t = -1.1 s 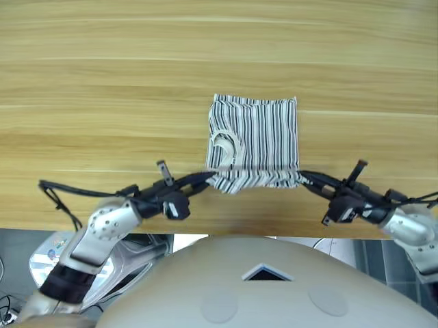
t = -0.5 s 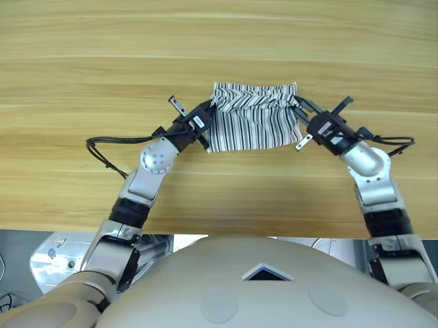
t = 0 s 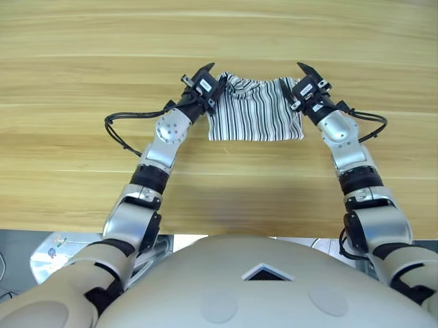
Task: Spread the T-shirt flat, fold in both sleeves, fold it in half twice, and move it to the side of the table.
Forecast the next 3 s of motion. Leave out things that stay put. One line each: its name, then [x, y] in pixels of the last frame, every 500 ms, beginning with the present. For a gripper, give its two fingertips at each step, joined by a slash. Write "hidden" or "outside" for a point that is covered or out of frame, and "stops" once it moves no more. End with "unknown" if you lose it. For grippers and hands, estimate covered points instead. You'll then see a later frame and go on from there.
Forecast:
black and white striped T-shirt: [255, 109] [254, 106] [297, 102] [388, 104] [401, 107] stops
left gripper: [214, 63]/[227, 77] [139, 58]/[172, 63] [123, 85]/[160, 77] [96, 103]/[130, 85] [91, 111]/[125, 94] [131, 35]/[174, 31] [139, 51]/[181, 53]
right gripper: [280, 79]/[297, 62] [252, 78]/[278, 51] [287, 87]/[302, 70] outside [385, 16]/[419, 16] [325, 20]/[360, 19] [307, 59]/[342, 54]

